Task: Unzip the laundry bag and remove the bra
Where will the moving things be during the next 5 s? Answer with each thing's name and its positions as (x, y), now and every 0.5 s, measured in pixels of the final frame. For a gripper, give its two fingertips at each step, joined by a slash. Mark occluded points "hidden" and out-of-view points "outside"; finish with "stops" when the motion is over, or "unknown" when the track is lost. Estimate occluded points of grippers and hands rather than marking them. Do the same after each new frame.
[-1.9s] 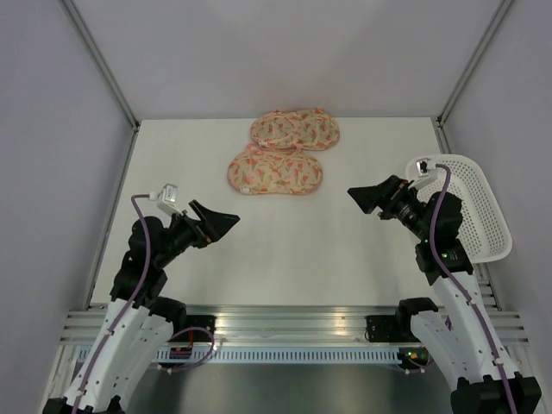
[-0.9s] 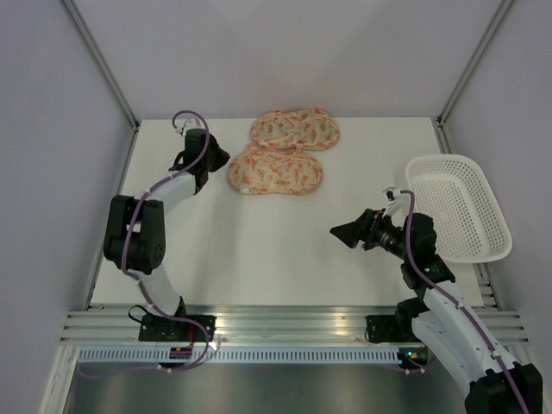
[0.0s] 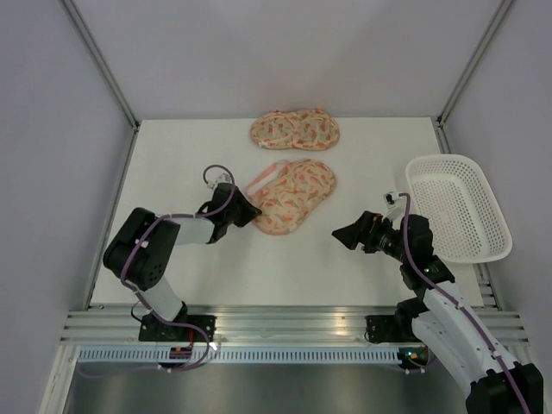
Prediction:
pink floral mesh laundry bag: (291, 195) (303, 228) (304, 229) (301, 226) (336, 213) (291, 215) (280, 228) (277, 236) (278, 237) (279, 234) (282, 233)
robot's left gripper: (260, 212)/(260, 212) (299, 261)/(299, 261) (279, 250)/(297, 243) (263, 257)/(284, 249) (253, 259)/(273, 251) (236, 275)/(259, 267) (242, 267)/(261, 258) (245, 261)/(261, 250) (276, 271)/(294, 257) (286, 263)/(296, 254) (290, 257)/(290, 257)
robot's right gripper: (333, 233)/(349, 234) (334, 236)/(352, 239) (327, 242)/(344, 247) (322, 246)/(322, 246) (350, 190)/(350, 190) (295, 251)/(295, 251) (285, 253)/(285, 253) (288, 259)/(314, 242) (315, 247)/(342, 244) (314, 260)/(337, 256) (302, 274)/(325, 266)

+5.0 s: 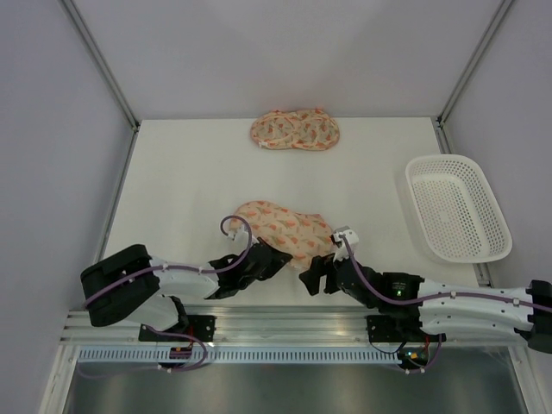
pink floral mesh laundry bag: (282, 233) (279, 231) (279, 232) (277, 233) (275, 244) (273, 242) (307, 224) (304, 224) (301, 227) (291, 229) (295, 226)
robot's left gripper: (290, 256)/(290, 256) (292, 253)/(292, 253) (293, 254)/(293, 254) (293, 254)/(293, 254) (275, 257)/(275, 257) (279, 256)/(279, 256) (277, 239)/(297, 243) (263, 257)/(281, 248) (271, 275)/(283, 262) (275, 261)/(275, 261) (265, 252)/(265, 252)
robot's right gripper: (300, 276)/(322, 267) (292, 275)/(309, 269) (295, 273)/(311, 268) (304, 266)/(304, 266) (321, 270)/(321, 270) (328, 265)/(328, 265) (334, 262)/(334, 262) (303, 277)/(303, 277) (281, 280)/(281, 280) (289, 282)/(289, 282) (312, 265)/(312, 265)

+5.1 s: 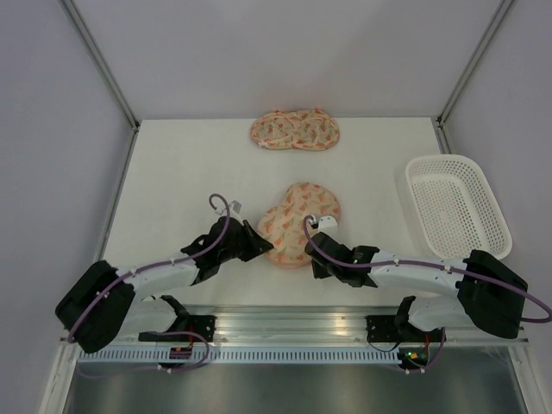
pink floral mesh laundry bag: (298, 224) (326, 230) (314, 244) (304, 240) (287, 234) (284, 229) (285, 226) (281, 229) (273, 223) (293, 216) (314, 210)
robot's left gripper: (271, 245)/(271, 245) (256, 242)/(272, 232) (263, 261)/(276, 250) (269, 250)/(269, 250) (240, 238)/(240, 238) (253, 214)/(267, 204) (260, 256)/(273, 245) (277, 252)/(279, 251) (266, 242)/(266, 242) (282, 223)/(282, 223) (268, 231)/(279, 228)
robot's right gripper: (315, 265)/(315, 265) (308, 270)/(308, 270) (282, 276)/(282, 276) (284, 277)/(284, 277) (323, 265)/(323, 265) (324, 266)/(324, 266) (285, 274)/(285, 274) (277, 277)/(277, 277) (307, 271)/(307, 271) (327, 258)/(327, 258) (324, 263)/(324, 263)

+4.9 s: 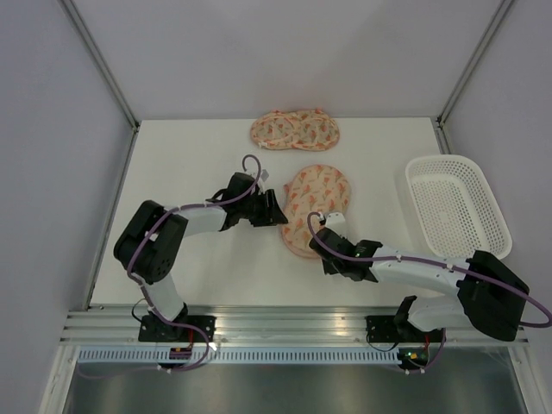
pink floral mesh laundry bag: (315, 210) (313, 212) (312, 214) (308, 220) (309, 225) (311, 226) (314, 227) (315, 226) (317, 226) (321, 226) (343, 226)
robot's left gripper: (277, 223)/(287, 221) (279, 248)/(289, 244) (288, 248)/(288, 248) (288, 251)/(288, 251) (306, 259)/(307, 259) (313, 271)/(326, 270) (267, 264)/(281, 261) (252, 265)/(265, 259) (249, 265)/(263, 260) (251, 264)/(266, 259) (259, 260)/(276, 255)
robot's right gripper: (329, 261)/(329, 261) (308, 264)/(308, 264) (314, 264)/(314, 264) (326, 259)/(331, 258) (329, 239)/(360, 238) (325, 221)/(357, 219) (291, 228)/(316, 219) (286, 228)/(296, 223) (297, 224)/(297, 224) (360, 200)/(360, 200) (362, 207)/(388, 211)

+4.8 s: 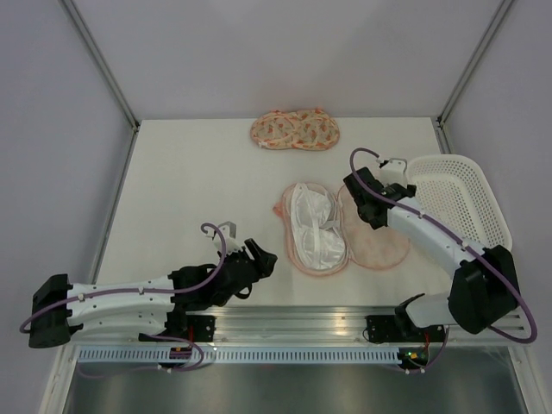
white bra: (317, 228) (317, 228) (316, 225) (319, 205) (351, 172) (410, 179) (443, 210) stops
robot's left gripper: (258, 261)/(275, 256) (259, 260)/(276, 255) (256, 261)/(272, 256) (256, 261)/(272, 256) (255, 261)/(271, 256) (252, 262)/(268, 257) (254, 266)/(270, 261) (253, 266)/(269, 261) (248, 269)/(264, 263) (246, 270)/(261, 264) (278, 251)/(278, 251)
robot's right gripper: (384, 209)/(409, 214) (327, 214)/(350, 214) (310, 225)/(325, 225) (318, 215)/(318, 215) (351, 171)/(351, 171) (448, 155)/(448, 155) (454, 207)/(454, 207) (426, 179)/(452, 198) (381, 200)/(409, 211) (376, 224)/(403, 235) (379, 227)/(403, 240)

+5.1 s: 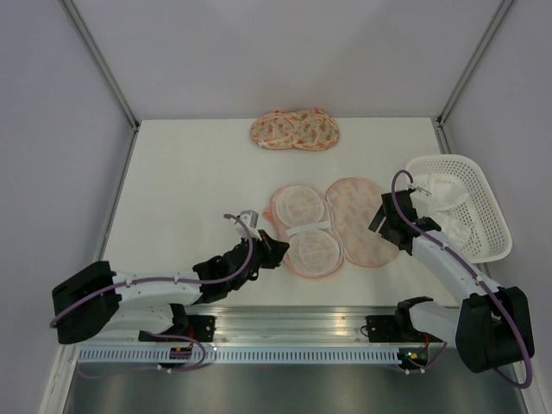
pink floral mesh laundry bag: (336, 227) (333, 225) (323, 227) (309, 237) (309, 237) (309, 237) (309, 237) (286, 240) (267, 242) stops
robot's left gripper: (288, 244)/(288, 244) (314, 236)/(314, 236) (284, 239)/(284, 239) (264, 248)/(265, 248) (261, 238)/(273, 232) (243, 243)/(254, 237) (239, 248)/(249, 243) (232, 250)/(242, 245) (228, 253)/(239, 248) (252, 246)/(254, 246) (287, 242)/(287, 242)
robot's right gripper: (379, 227)/(402, 240) (378, 227)/(403, 240) (374, 232)/(397, 243) (360, 239)/(381, 247) (356, 242)/(376, 249) (367, 250)/(374, 253) (371, 244)/(371, 244) (305, 208)/(305, 208) (245, 264)/(253, 255) (286, 217)/(302, 212) (312, 229)/(329, 225)

